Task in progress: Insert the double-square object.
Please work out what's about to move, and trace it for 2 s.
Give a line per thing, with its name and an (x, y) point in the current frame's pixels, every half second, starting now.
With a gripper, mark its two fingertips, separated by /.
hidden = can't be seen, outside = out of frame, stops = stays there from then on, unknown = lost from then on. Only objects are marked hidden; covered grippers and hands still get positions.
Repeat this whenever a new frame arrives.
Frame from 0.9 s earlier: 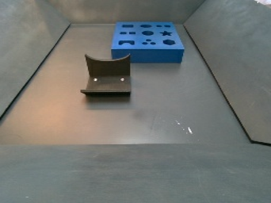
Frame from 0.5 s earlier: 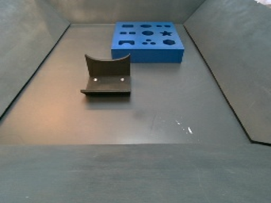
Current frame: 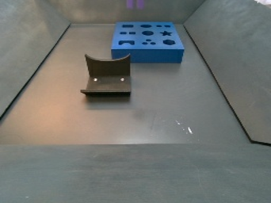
purple double-square peg: (135, 0) (136, 6) (133, 13) (130, 17) (128, 18)
robot gripper: outside (126, 4)/(146, 4) (124, 11)/(143, 11) (121, 16)/(139, 16) (119, 17)/(137, 17)

